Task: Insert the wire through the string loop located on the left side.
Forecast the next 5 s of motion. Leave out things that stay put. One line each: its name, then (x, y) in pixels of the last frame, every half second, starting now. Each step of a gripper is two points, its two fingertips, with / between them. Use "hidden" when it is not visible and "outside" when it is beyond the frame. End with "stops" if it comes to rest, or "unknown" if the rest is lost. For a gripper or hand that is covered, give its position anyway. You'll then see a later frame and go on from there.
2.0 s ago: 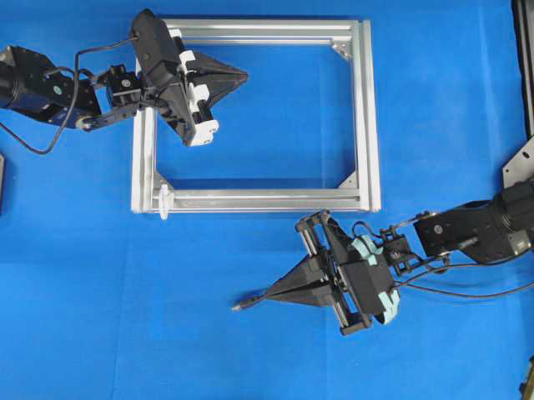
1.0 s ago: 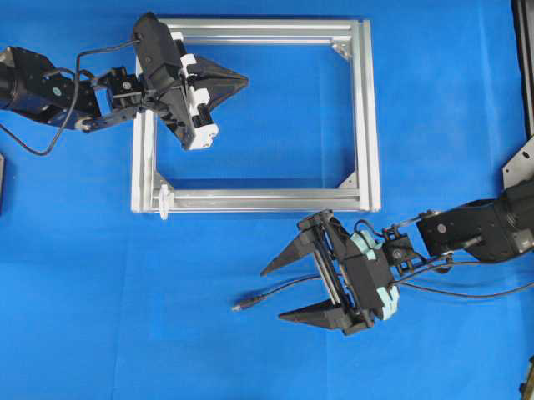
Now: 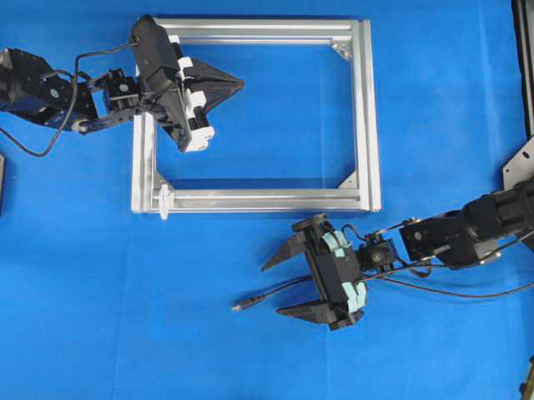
black wire with plug: (383, 281) (382, 280) (382, 279) (382, 278) (381, 277) (381, 277) (381, 277) (381, 270) (379, 236) (378, 221) (361, 224)
robot's right gripper: (279, 319)/(264, 269) (272, 302)/(268, 286) (270, 298)/(270, 297) (271, 296)/(270, 295) (273, 294)/(273, 292) (274, 294)/(273, 293) (274, 294)/(273, 293) (272, 290)/(272, 288) (261, 218)/(261, 217) (262, 196)/(262, 195) (222, 197)/(222, 196)

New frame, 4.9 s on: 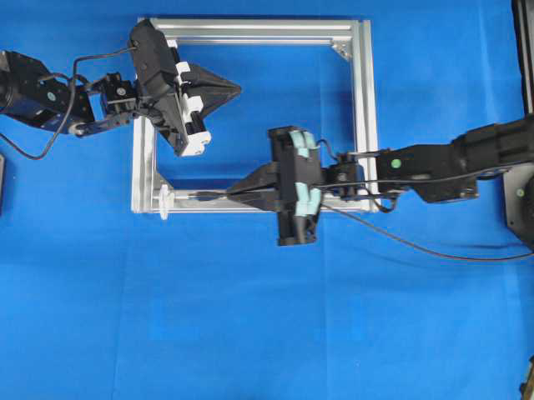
black wire with plug: (364, 223) (351, 232) (351, 233) (351, 233) (348, 231) (345, 229) (332, 234) (328, 237) stops
robot's left gripper: (239, 89)/(240, 92) (239, 89)/(240, 92) (239, 89)/(240, 92) (239, 89)/(240, 92) (239, 89)/(240, 92) (239, 89)/(240, 92) (239, 89)/(240, 92) (239, 89)/(240, 92) (219, 80)/(221, 84) (141, 82)/(143, 85) (125, 92)/(126, 95)
robot's right gripper: (230, 197)/(230, 196) (208, 198)/(208, 197) (208, 198)/(208, 197) (208, 198)/(208, 197) (208, 198)/(208, 197) (202, 198)/(202, 197) (170, 199)/(170, 198) (165, 201)/(165, 200) stops

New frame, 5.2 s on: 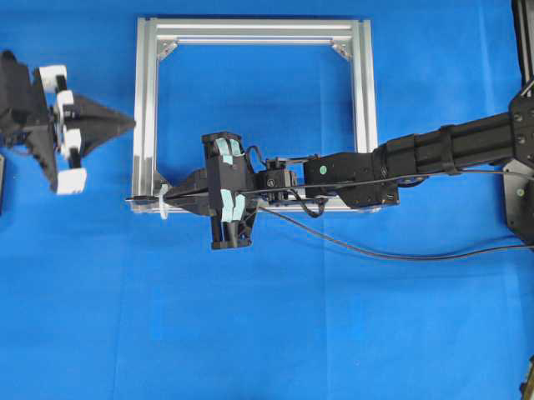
black wire with plug: (328, 238) (328, 238) (328, 238) (328, 238) (328, 238) (328, 238) (328, 238) (328, 238) (328, 238) (328, 238) (310, 243)
robot's left gripper: (132, 124)/(133, 127) (121, 193)/(121, 197) (121, 190)/(120, 202) (125, 168)/(116, 225) (146, 175)/(141, 228) (151, 176)/(146, 228) (151, 177)/(146, 228) (148, 198)/(148, 206) (148, 198)/(147, 206) (148, 198)/(147, 206) (119, 195)/(119, 203)
robot's right gripper: (165, 201)/(165, 200) (165, 201)/(165, 200) (165, 201)/(165, 200) (165, 201)/(165, 200) (165, 201)/(165, 200) (165, 201)/(165, 200) (165, 200)/(165, 199) (165, 201)/(165, 200) (166, 204)/(166, 196) (166, 226)/(167, 172) (166, 225)/(167, 171)

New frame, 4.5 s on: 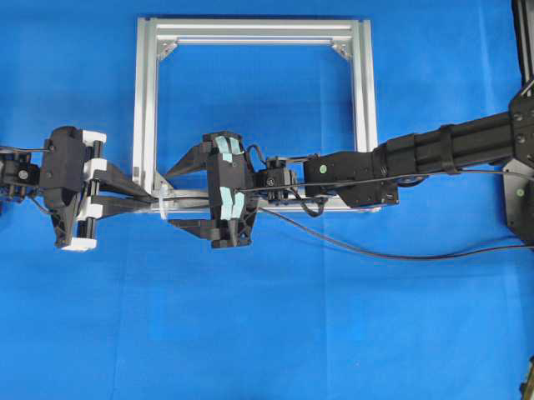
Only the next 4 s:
black wire with plug: (328, 238) (310, 243) (293, 249) (278, 247) (272, 240) (276, 242) (284, 243) stops
robot's left gripper: (148, 198)/(147, 206) (119, 195)/(118, 203) (80, 192)/(79, 200) (45, 170)/(44, 179) (33, 167)/(31, 176) (37, 168)/(35, 177) (41, 147)/(31, 200) stops
robot's right gripper: (166, 226)/(167, 172) (166, 225)/(167, 171) (166, 225)/(167, 171) (166, 223)/(167, 169) (166, 220)/(168, 167) (166, 219)/(168, 165) (166, 219)/(168, 165) (164, 215)/(166, 161) (160, 201)/(163, 140)

